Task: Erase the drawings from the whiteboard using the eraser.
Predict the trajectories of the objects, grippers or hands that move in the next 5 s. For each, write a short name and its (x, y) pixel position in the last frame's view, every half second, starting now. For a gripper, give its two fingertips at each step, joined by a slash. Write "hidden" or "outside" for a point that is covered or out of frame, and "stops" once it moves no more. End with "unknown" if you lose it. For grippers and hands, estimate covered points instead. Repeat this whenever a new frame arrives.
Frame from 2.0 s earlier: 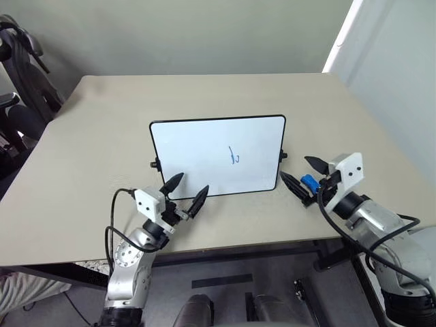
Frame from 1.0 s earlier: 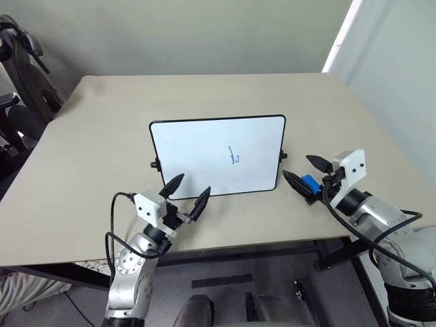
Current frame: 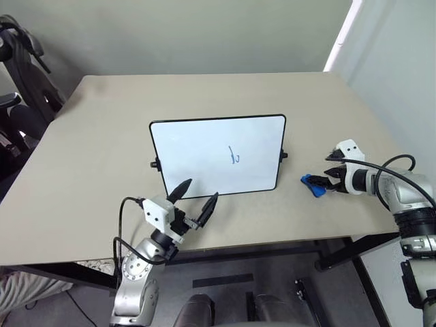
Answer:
blue eraser: (313, 185) (313, 185) (314, 184) (302, 159) (251, 153) (241, 158) (236, 160) (236, 159) (234, 168) (239, 145) (236, 152)
right gripper: (305, 179)/(324, 172) (307, 185)/(320, 178) (311, 183)/(318, 178) (294, 158)/(302, 153) (245, 156)/(253, 148) (236, 160)/(244, 153) (231, 163)/(238, 155) (232, 162)/(239, 155) (229, 170)/(236, 163) (235, 148)/(242, 141) (232, 156)/(239, 148)

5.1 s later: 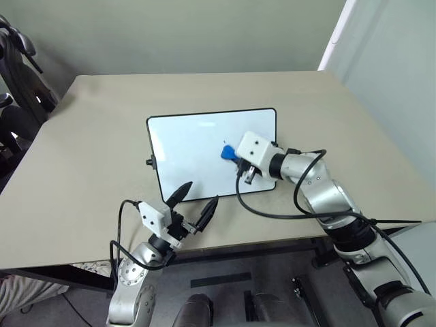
blue eraser: (235, 155) (236, 155) (239, 149) (242, 142) (236, 144) (232, 163) (235, 152) (238, 155) (238, 174) (243, 177) (283, 171)
right gripper: (231, 159)/(238, 151) (232, 159)/(239, 151) (235, 152)/(242, 144) (238, 146)/(245, 138) (232, 148)/(239, 140) (228, 168)/(235, 159) (231, 156)/(239, 148) (234, 159)/(242, 151) (235, 178)/(242, 170) (239, 181)/(246, 173) (278, 174)/(287, 166)

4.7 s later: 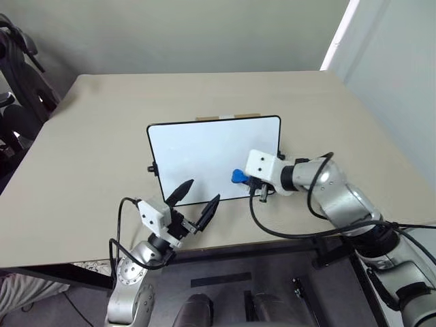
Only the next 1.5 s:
blue eraser: (246, 178) (307, 166) (308, 176) (308, 187)
right gripper: (243, 182)/(249, 174) (302, 169)/(311, 161) (303, 175)/(317, 161) (304, 181)/(322, 162)

